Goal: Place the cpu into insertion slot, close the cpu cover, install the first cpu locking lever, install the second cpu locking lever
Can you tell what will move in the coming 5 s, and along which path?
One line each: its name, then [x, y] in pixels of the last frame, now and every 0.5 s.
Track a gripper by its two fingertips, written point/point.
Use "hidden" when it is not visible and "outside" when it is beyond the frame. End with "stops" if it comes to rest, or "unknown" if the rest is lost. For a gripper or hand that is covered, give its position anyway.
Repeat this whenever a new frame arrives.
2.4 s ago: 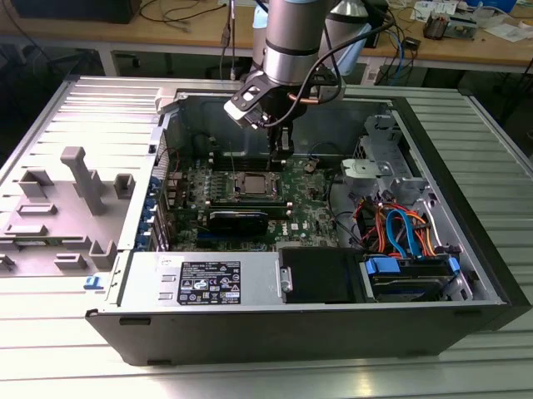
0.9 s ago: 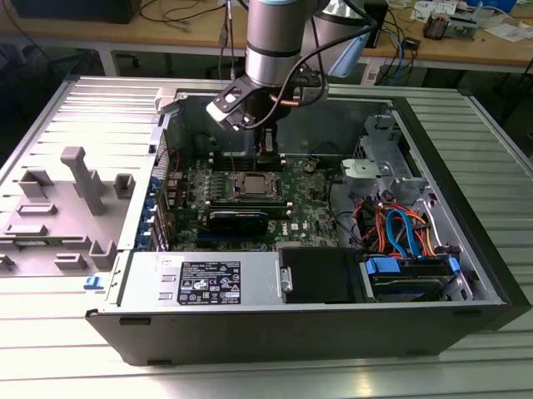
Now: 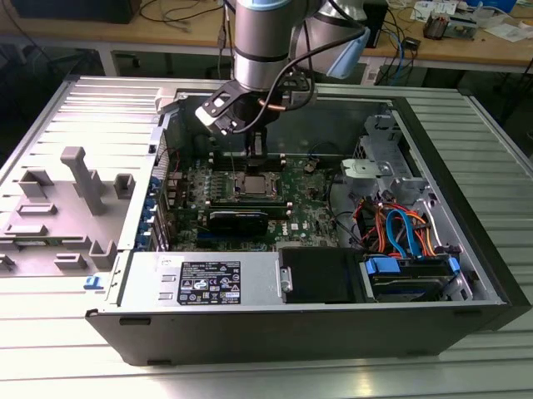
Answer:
gripper: [253, 172]/[253, 172] [249, 175]/[249, 174] [245, 176]/[245, 175] [244, 176]/[244, 176] [244, 177]/[244, 177] [243, 179]/[243, 179] [243, 181]/[243, 181] stops

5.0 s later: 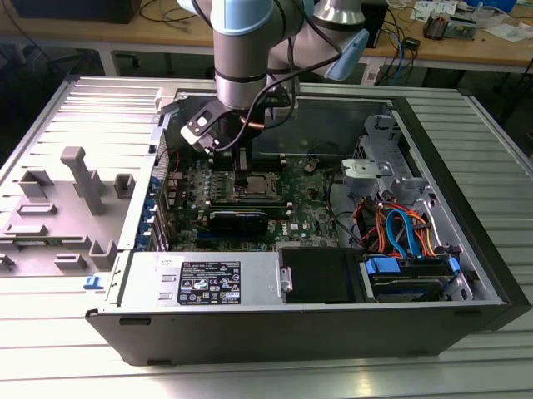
gripper: [242, 184]/[242, 184] [242, 183]/[242, 183] [247, 183]/[247, 183] [252, 183]/[252, 183] [255, 183]/[255, 183] stops

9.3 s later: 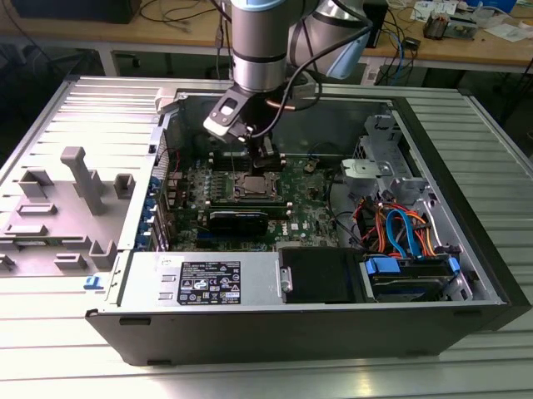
gripper: [257, 173]/[257, 173] [258, 173]/[258, 172] [258, 172]/[258, 172] [258, 172]/[258, 172] [259, 172]/[259, 172] [258, 168]/[258, 168] [258, 164]/[258, 164] [259, 159]/[258, 159] stops

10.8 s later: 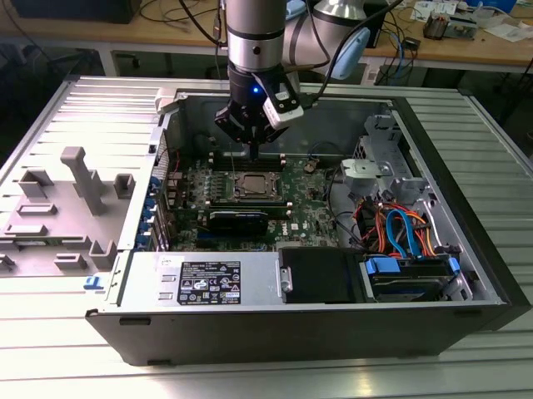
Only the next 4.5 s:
gripper: [255, 157]/[254, 157] [254, 156]/[254, 156] [251, 153]/[250, 153] [241, 152]/[241, 152] [237, 152]/[237, 152] [230, 152]/[229, 152] [227, 152]/[226, 152] stops

